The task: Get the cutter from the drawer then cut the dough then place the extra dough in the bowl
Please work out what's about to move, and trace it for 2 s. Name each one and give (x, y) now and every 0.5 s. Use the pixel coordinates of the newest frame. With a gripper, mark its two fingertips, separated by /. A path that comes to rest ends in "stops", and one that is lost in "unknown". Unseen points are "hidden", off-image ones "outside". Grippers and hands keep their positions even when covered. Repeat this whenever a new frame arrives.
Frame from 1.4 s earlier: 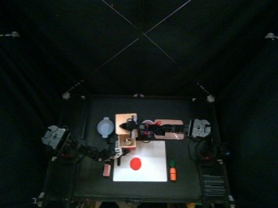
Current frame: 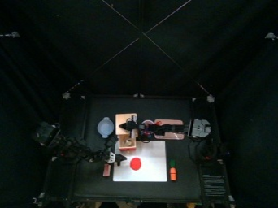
left gripper: (127, 159)/(126, 158) (122, 150)/(122, 145) (118, 142)/(118, 137) (118, 140)/(118, 138) (118, 140)/(118, 138)
right gripper: (119, 125)/(119, 127) (119, 130)/(119, 131) (126, 135)/(126, 136) (128, 137)/(128, 142) (126, 138)/(126, 143)

